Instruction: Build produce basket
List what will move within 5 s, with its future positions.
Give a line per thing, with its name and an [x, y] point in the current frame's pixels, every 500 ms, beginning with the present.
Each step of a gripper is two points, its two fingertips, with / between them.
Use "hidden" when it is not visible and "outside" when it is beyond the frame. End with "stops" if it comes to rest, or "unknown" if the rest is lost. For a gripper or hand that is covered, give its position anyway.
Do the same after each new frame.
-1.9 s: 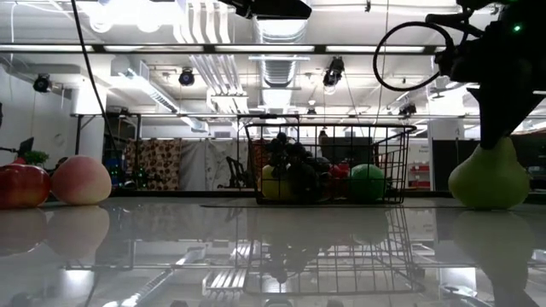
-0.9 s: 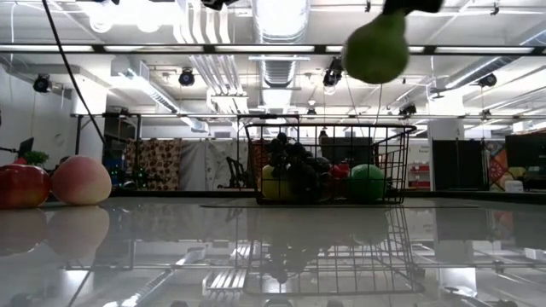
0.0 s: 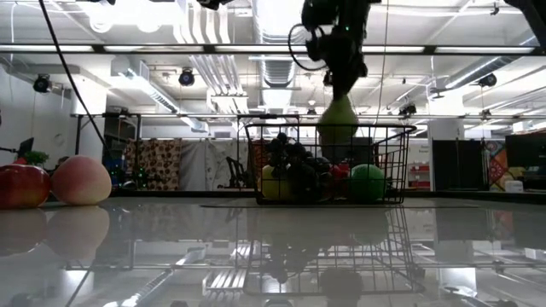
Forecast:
green pear: [338, 123] [357, 148] [356, 148] [356, 151] stops
robot's left gripper: outside outside outside outside outside [232, 75]/[237, 70] [145, 133]/[156, 133] [113, 141]/[125, 141] [68, 138]/[93, 144] [66, 144]/[97, 152] [64, 160]/[96, 168]
robot's right gripper: [337, 99]/[340, 101] [355, 125]/[358, 126] [350, 127]/[353, 127] [350, 127]/[355, 128] [356, 111]/[361, 113] [361, 34]/[362, 43] [385, 17]/[379, 31] [380, 52]/[373, 64] [381, 69]/[373, 79] stops

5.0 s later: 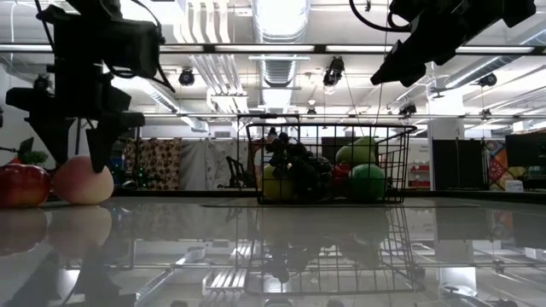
pink peach: [84, 180] [88, 181] [109, 167] [171, 118] [264, 56] [296, 62] [288, 113] [287, 117] [288, 124] [299, 141] [307, 154]
robot's left gripper: [64, 160]/[96, 168] [71, 167]/[101, 174] [79, 166]/[101, 171] [159, 104]/[170, 98] [257, 33]/[261, 26] [292, 47]/[291, 58] [282, 99]/[283, 112] [279, 108]/[277, 121] [280, 107]/[277, 121] [278, 107]/[276, 123] [289, 86]/[289, 102]
robot's right gripper: [381, 70]/[374, 78] [381, 70]/[373, 78] [381, 70]/[374, 78] [385, 77]/[377, 84] [399, 69]/[390, 77] [418, 47]/[409, 56] [419, 39]/[409, 48] stops

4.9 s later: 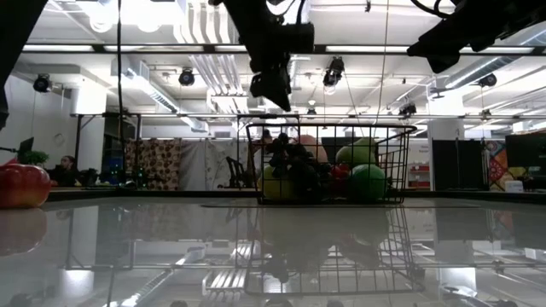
red apple: [20, 186] [20, 186] [20, 186] [20, 186] [20, 186] [20, 186] [20, 186] [19, 186] [19, 186] [90, 164] [230, 83]
robot's left gripper: [286, 92]/[285, 108] [292, 56]/[297, 62] [184, 87]/[192, 91] [50, 119]/[66, 133] [28, 131]/[43, 146] [10, 137]/[22, 157] [12, 152]/[23, 170] [13, 162]/[24, 180] [14, 166]/[23, 181] [65, 154]/[75, 162] [216, 86]/[227, 79]

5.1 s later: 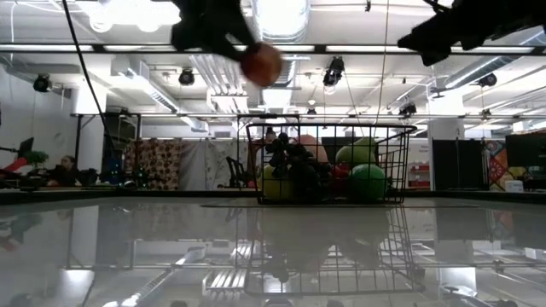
red apple: [261, 64] [301, 12] [311, 4] [403, 76] [518, 166] hidden hidden [544, 184] hidden [544, 185] [544, 185]
robot's left gripper: [239, 65]/[249, 55] [286, 1]/outside [288, 2]/outside [285, 10]/outside [276, 96]/[282, 87] [288, 63]/[293, 55] [288, 62]/[292, 55] stops
robot's right gripper: [412, 33]/[400, 42] [385, 1]/[370, 15] outside/[337, 4] [319, 25]/[315, 34] [419, 123]/[414, 132] [509, 160]/[520, 158] outside outside outside outside outside

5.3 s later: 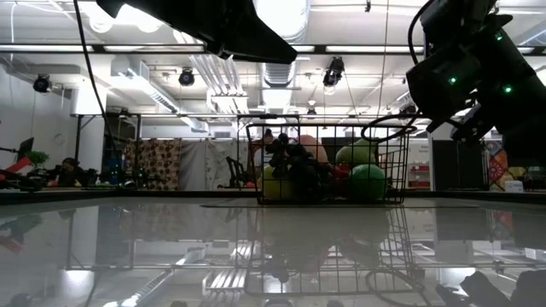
red apple: hidden hidden [537, 182] [416, 129] [363, 97] [347, 67] [345, 56] [346, 50] [342, 34] [323, 6] [320, 5]
robot's left gripper: [289, 58]/[292, 55] [289, 58]/[292, 55] [287, 45]/[290, 40] [289, 44]/[291, 39] [302, 11]/[299, 1] [338, 28]/[326, 15] [348, 48]/[335, 31] [351, 51]/[339, 38] [350, 42]/[343, 25] [323, 1]/outside [322, 17]/outside
robot's right gripper: outside outside outside [414, 121]/[419, 137] [371, 73]/[372, 109] [364, 40]/[357, 87] [364, 30]/[355, 79] [363, 23]/[351, 75] outside/[347, 67] outside/[344, 9] outside

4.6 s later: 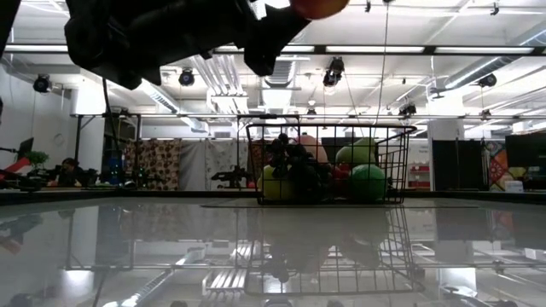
red apple: [318, 0] [320, 6] [320, 3] [321, 1] [322, 2] [335, 1] [356, 45] [366, 109] [369, 138] [370, 144] [371, 150]
robot's left gripper: outside [322, 18]/outside [323, 10]/outside [323, 10]/outside [324, 18]/outside [324, 41]/[323, 1] [302, 20]/outside outside outside outside outside
robot's right gripper: outside outside outside outside outside outside [352, 17]/[360, 32] [358, 106]/[370, 111] [361, 139]/[375, 140] [368, 119]/[381, 123] [374, 48]/[369, 63]

